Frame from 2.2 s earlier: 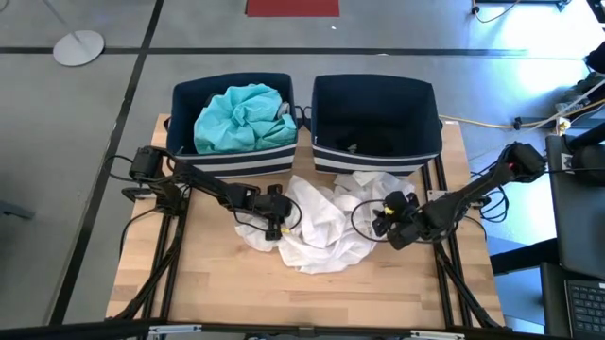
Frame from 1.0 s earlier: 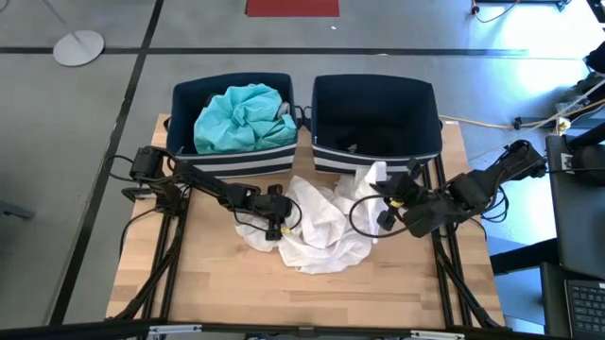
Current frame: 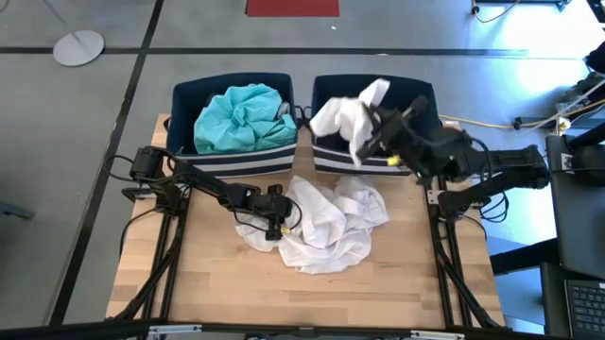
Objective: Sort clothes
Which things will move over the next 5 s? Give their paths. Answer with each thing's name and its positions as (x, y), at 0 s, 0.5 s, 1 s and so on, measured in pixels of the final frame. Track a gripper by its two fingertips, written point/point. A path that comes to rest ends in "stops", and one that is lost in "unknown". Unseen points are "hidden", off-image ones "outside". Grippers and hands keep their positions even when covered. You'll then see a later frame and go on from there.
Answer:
small white cloth: (348, 117) (351, 125) (355, 132) stops
robot's left gripper: (286, 218)/(286, 218) (286, 218)/(286, 218) (287, 218)/(287, 219) (289, 218)/(289, 219) (288, 215)/(288, 224) (283, 219)/(282, 229) (285, 224)/(284, 233) (304, 225)/(303, 234) (308, 224)/(307, 233) (308, 225)/(307, 234) (277, 215)/(278, 224)
robot's right gripper: (362, 103)/(363, 102) (382, 81)/(383, 81) (373, 104)/(382, 98) (357, 143)/(366, 128) (349, 228)/(352, 211) (346, 224)/(350, 209) (334, 231)/(336, 217) (322, 239)/(322, 224) (308, 239)/(308, 224) (313, 237)/(313, 228) (314, 230)/(314, 228)

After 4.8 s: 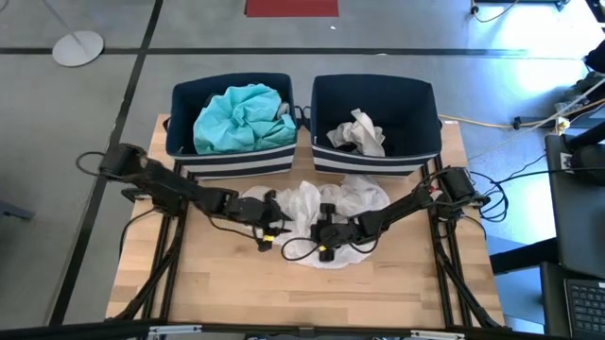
large white shirt: (321, 220) (324, 221) (322, 212) (321, 168) (344, 120) (360, 110) (354, 144) (354, 142) stops
robot's left gripper: (294, 222)/(293, 232) (266, 211)/(268, 220) stops
robot's right gripper: (314, 230)/(314, 229) (315, 235)/(315, 234) (319, 212)/(319, 211) (325, 155)/(325, 154) (376, 56)/(378, 54) (398, 37)/(399, 36) (375, 100)/(376, 98) (372, 108)/(383, 99) (356, 160)/(365, 144) (373, 210)/(379, 194) (374, 196)/(381, 184)

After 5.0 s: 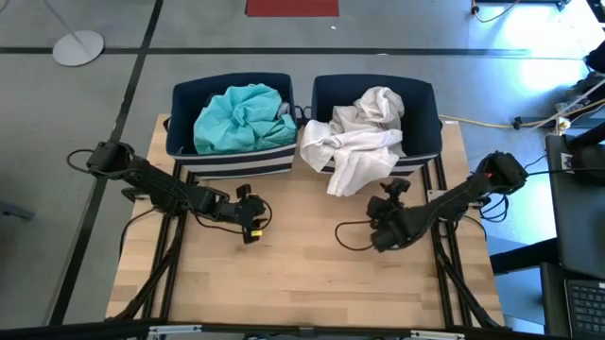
large white shirt: (354, 139) (354, 136) (354, 131) (356, 131) (357, 129) (358, 127) (360, 127) stops
robot's right gripper: (374, 196)/(381, 184) (342, 188)/(347, 175) (326, 147)/(334, 132) (366, 123)/(377, 111) (352, 128)/(362, 116) (312, 146)/(318, 130) (310, 139)/(311, 135) (329, 110)/(329, 110) (369, 116)/(370, 115) (366, 136)/(368, 135) (369, 123)/(379, 115)

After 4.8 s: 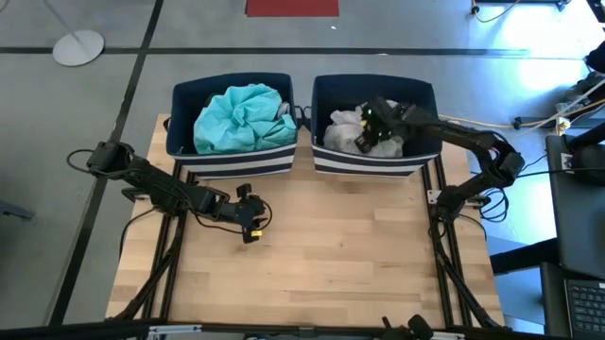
robot's left gripper: (266, 209)/(268, 218) (269, 209)/(270, 219) (268, 204)/(267, 212) (251, 201)/(251, 204) (248, 199)/(248, 201) (246, 198)/(246, 200) (247, 203)/(247, 205) (246, 208)/(245, 211) (246, 208)/(245, 211) (243, 194)/(243, 197) (238, 190)/(238, 193)
robot's right gripper: (366, 137)/(373, 132) (365, 116)/(375, 106) (350, 195)/(352, 180) (360, 216)/(360, 211) (377, 210)/(377, 210) (383, 211)/(383, 211) stops

